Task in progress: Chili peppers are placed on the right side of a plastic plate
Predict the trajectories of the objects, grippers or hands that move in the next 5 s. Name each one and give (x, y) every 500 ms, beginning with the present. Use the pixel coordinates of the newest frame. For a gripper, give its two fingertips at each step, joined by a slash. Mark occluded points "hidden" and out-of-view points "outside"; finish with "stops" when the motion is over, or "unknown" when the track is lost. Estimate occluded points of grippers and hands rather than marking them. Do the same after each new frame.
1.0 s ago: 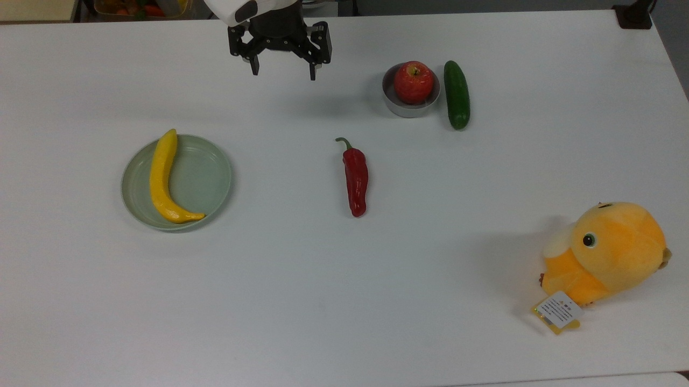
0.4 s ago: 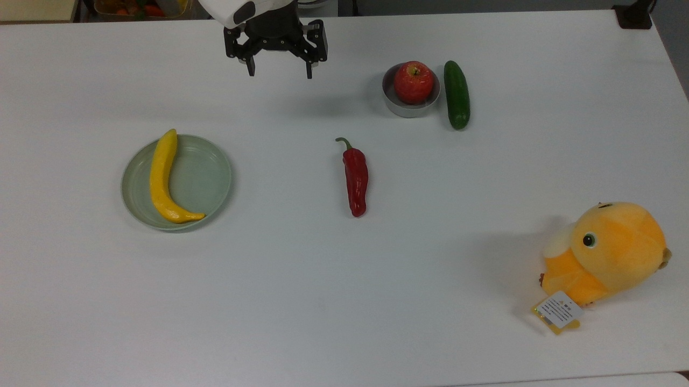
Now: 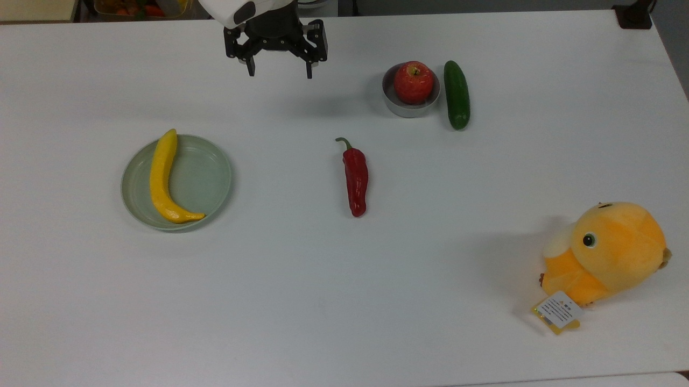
red chili pepper: (355, 178) (355, 178) (355, 178) (355, 178) (355, 178) (355, 178) (350, 178) (346, 179) (338, 179) (309, 174) (255, 168)
gripper: (255, 74)/(307, 75) (256, 75)/(308, 77) (278, 113)/(330, 113) (301, 135)/(351, 137) (326, 156)/(373, 157) (326, 173)/(371, 177) (337, 181)/(357, 183) (337, 182)/(355, 184) (331, 184)/(350, 186) (300, 177)/(320, 180) (245, 172)/(266, 175)

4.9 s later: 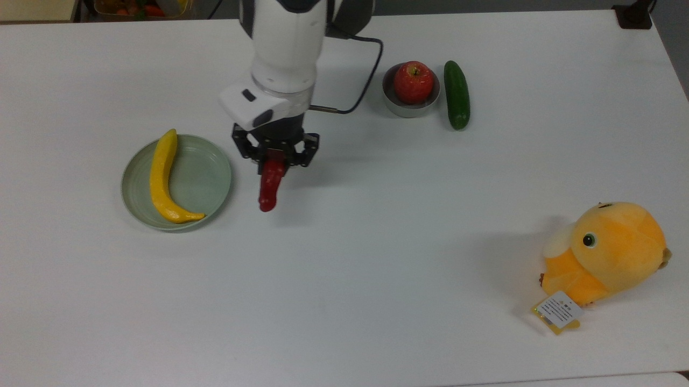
red chili pepper: (272, 171) (177, 157) (130, 151) (100, 155) (100, 173) (107, 180) stops
gripper: (260, 173)/(281, 176) (169, 158)/(191, 161) (111, 142)/(132, 145) (98, 167)/(118, 171) (90, 173)/(115, 177) (77, 166)/(126, 176) (69, 148)/(117, 161) (123, 120)/(168, 135) (211, 111)/(260, 122) (255, 94)/(306, 101) (260, 83)/(313, 88)

